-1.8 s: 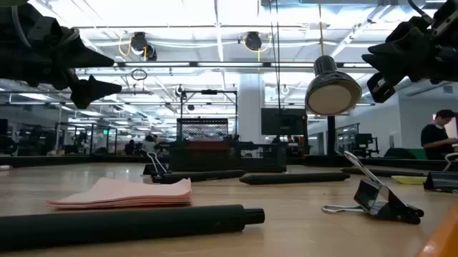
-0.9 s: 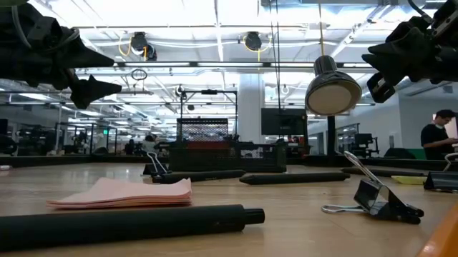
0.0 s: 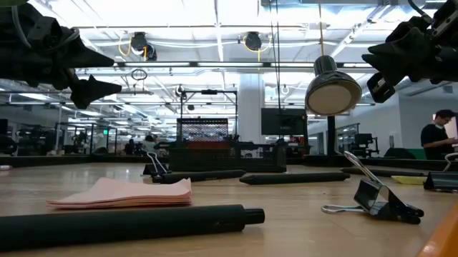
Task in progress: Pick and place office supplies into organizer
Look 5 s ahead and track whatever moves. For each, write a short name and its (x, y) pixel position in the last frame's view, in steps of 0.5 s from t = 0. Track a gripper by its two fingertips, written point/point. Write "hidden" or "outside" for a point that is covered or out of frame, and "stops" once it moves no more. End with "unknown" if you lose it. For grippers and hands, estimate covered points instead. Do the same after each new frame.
robot's left gripper: (123, 88)/(113, 64) (123, 89)/(117, 67) (125, 68)/(118, 35) (125, 58)/(116, 25) (125, 84)/(127, 56) (130, 79)/(128, 53) (131, 90)/(131, 66) (131, 93)/(130, 69) (131, 94)/(130, 71) (129, 101)/(129, 79) (126, 108)/(127, 87)
robot's right gripper: (368, 65)/(364, 70) (363, 63)/(359, 68) (356, 64)/(353, 68) (352, 76)/(350, 81) (355, 102)/(352, 106) (348, 70)/(344, 73) (342, 38)/(338, 42) (356, 45)/(351, 49) (417, 111)/(398, 117) outside outside

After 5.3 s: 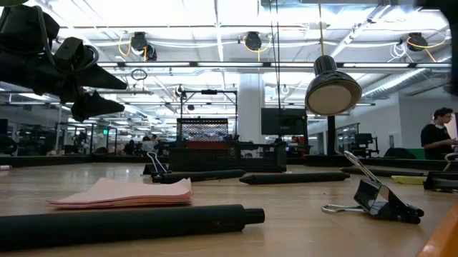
black binder clip: (443, 178) (443, 178) (443, 178) (443, 178) (443, 178) (441, 178) (437, 177) (408, 164) (315, 135) (224, 110) (204, 117)
robot's right gripper: outside/(448, 97) (445, 106)/(430, 102) outside/(439, 148) outside/(448, 142) outside/(445, 156) (436, 166)/(424, 154) (434, 165)/(433, 164) (393, 152)/(393, 152) (301, 128)/(301, 128) (220, 85)/(220, 85) (206, 105)/(206, 105)

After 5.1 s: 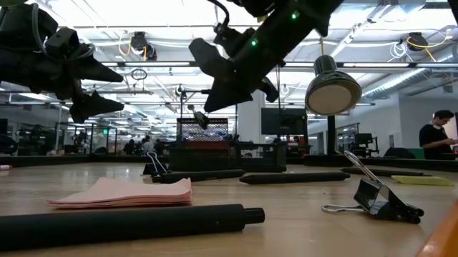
black binder clip: (200, 119) (205, 129) (210, 152) (211, 162) stops
robot's right gripper: (206, 108)/(206, 108) (209, 120)/(209, 120) (208, 123)/(210, 123) (191, 105)/(198, 106) (185, 104)/(190, 107) (238, 59)/(243, 64) outside outside outside outside (289, 111)/(296, 122)

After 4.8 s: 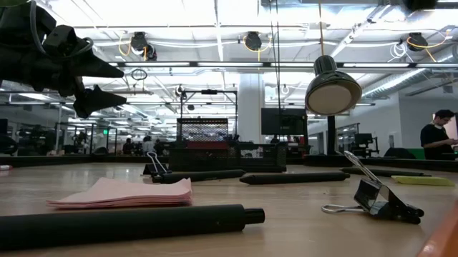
black binder clip: (379, 198) (379, 198) (379, 198) (379, 198) (379, 198) (379, 198) (379, 198) (379, 198) (379, 198) (373, 195) (364, 192)
robot's right gripper: outside (311, 6)/(311, 30) (342, 56)/(335, 75) (342, 88)/(333, 103) (342, 97)/(329, 108) (343, 106)/(313, 127) (333, 125)/(303, 145) (344, 137)/(306, 159) (341, 146)/(306, 165) (339, 163)/(308, 178) (347, 164)/(320, 177)

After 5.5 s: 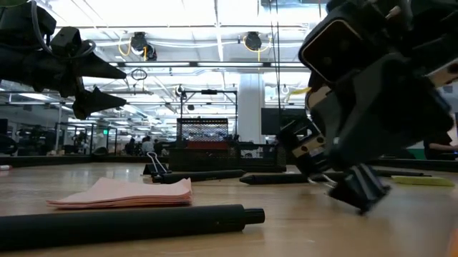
black binder clip: (356, 188) (255, 140) (206, 110) (206, 116) (204, 120) (207, 123) (186, 163) stops
robot's left gripper: (128, 103)/(126, 77) (128, 102)/(126, 77) (128, 102)/(126, 77) (128, 101)/(126, 76) (128, 101)/(126, 76) (128, 101)/(126, 76) (128, 100)/(125, 74) (120, 112)/(117, 79) (118, 124)/(118, 85) (119, 136)/(122, 97) (145, 142)/(152, 104)
robot's right gripper: (313, 162)/(312, 162) (221, 118)/(221, 119) (189, 95)/(189, 95) (198, 106)/(198, 106) (195, 111)/(195, 111) (197, 113)/(197, 114) (192, 105)/(194, 106) (196, 104)/(197, 105) (209, 84)/(210, 85) (213, 78)/(213, 79) (212, 76)/(213, 78)

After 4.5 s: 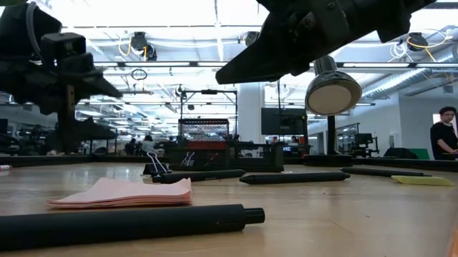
black binder clip: (155, 167) (155, 167) (155, 167) (156, 167) (160, 167) (164, 166) (169, 161) (178, 146) (186, 131) (191, 140) (192, 159)
robot's left gripper: (119, 136)/(122, 97) (145, 142)/(152, 104) (142, 157)/(152, 123) (149, 170)/(161, 137) (162, 175)/(176, 141) (167, 165)/(172, 154) (174, 153)/(175, 152) (191, 110)/(191, 109) (189, 123)/(189, 122) (192, 118)/(193, 117) (194, 114)/(195, 112)

